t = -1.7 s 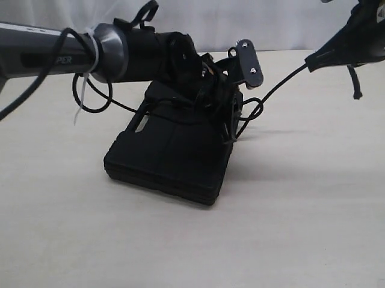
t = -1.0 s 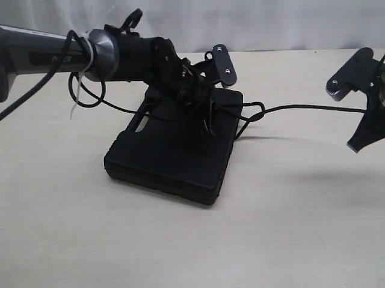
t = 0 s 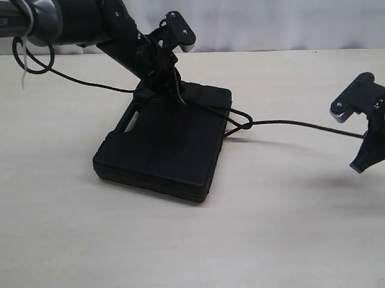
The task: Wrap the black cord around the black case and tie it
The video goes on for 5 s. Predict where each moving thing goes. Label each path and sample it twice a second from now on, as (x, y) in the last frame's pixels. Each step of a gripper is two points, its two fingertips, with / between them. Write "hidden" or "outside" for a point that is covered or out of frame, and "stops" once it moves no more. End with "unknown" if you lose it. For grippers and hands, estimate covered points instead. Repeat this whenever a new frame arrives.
black cord: (249, 124) (251, 125) (250, 127) (250, 131) (249, 134) (250, 135) stops
robot's left gripper: (184, 92)/(184, 92) (206, 96)/(206, 96) (219, 105)/(219, 105) (218, 106)/(218, 106) (191, 109)/(191, 109) (193, 107)/(193, 107) (193, 101)/(193, 101) (162, 85)/(162, 85) (135, 41)/(135, 41) outside outside
robot's right gripper: (377, 148)/(383, 141) (314, 138)/(331, 108) (273, 151)/(284, 122) (275, 145)/(279, 126) (293, 141)/(293, 138) (296, 153)/(296, 151) (293, 153)/(294, 131) (268, 151)/(271, 115) (269, 84)/(271, 81) (254, 14)/(257, 12) outside

